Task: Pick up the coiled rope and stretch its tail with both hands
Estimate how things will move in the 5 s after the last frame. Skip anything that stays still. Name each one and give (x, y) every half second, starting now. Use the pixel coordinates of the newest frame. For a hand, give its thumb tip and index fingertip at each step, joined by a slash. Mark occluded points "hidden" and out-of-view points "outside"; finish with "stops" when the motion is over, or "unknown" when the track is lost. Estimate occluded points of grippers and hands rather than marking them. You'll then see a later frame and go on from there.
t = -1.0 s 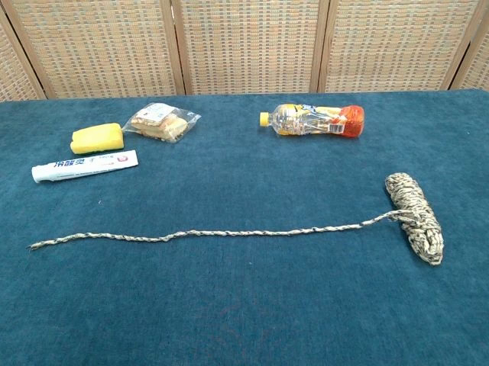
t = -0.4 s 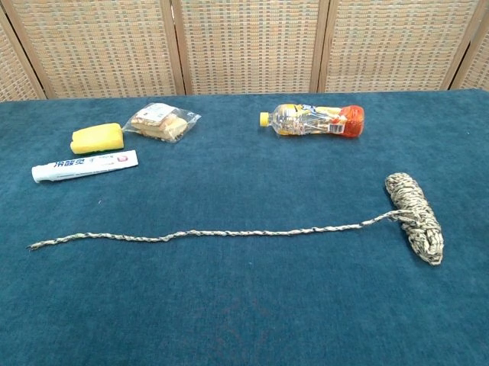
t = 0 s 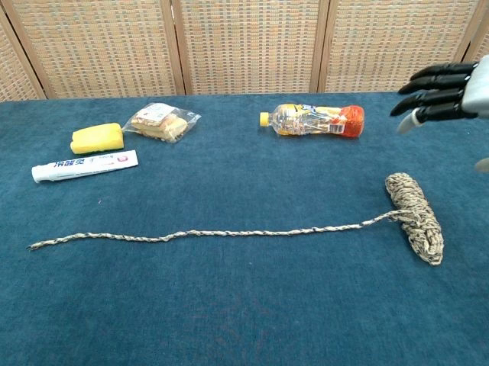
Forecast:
coiled braided rope: (411, 218) (415, 217) (419, 214) (425, 211) (414, 211) (380, 179) (369, 187) (369, 189) (373, 189) (372, 187) (366, 183)
left robot hand: outside outside outside outside outside outside (48, 208)/(61, 184) (85, 229)/(96, 210) (102, 237)/(109, 226) (102, 233)/(106, 224) (96, 220)/(96, 214)
right robot hand: (476, 167)/(400, 131) (433, 216)/(364, 201) (439, 217)/(380, 207) (455, 211)/(410, 204) (434, 209)/(407, 202) (403, 177)/(377, 165) (394, 183)/(364, 171) (393, 185)/(363, 173) (397, 185)/(367, 172) (397, 184)/(367, 170) (390, 181)/(362, 165)

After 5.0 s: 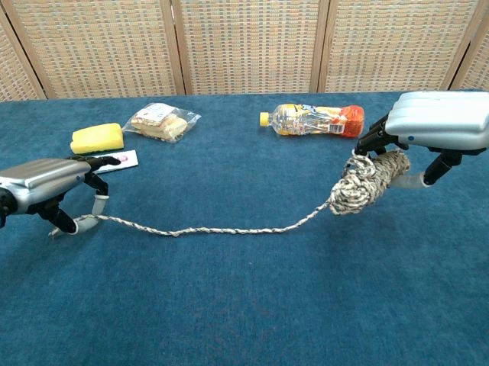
coiled braided rope: (366, 183) (305, 110) (294, 65) (263, 90) (242, 116) (223, 127) (225, 85) (280, 25) (305, 14) (298, 18) (305, 15)
left robot hand: (96, 220)/(96, 214) (44, 159)/(47, 155) (34, 151)/(36, 146) (96, 47)/(100, 42) outside outside outside (119, 47)/(115, 39) (83, 95)/(80, 90) (79, 98)/(76, 92) outside
right robot hand: (390, 181)/(362, 165) (331, 124)/(315, 97) (316, 80)/(308, 57) (284, 105)/(277, 83) (265, 130)/(256, 108) (249, 143)/(236, 118) (251, 110)/(241, 78) (287, 39)/(280, 13) (311, 26)/(304, 0) (302, 29)/(297, 1) (304, 20)/(300, 0)

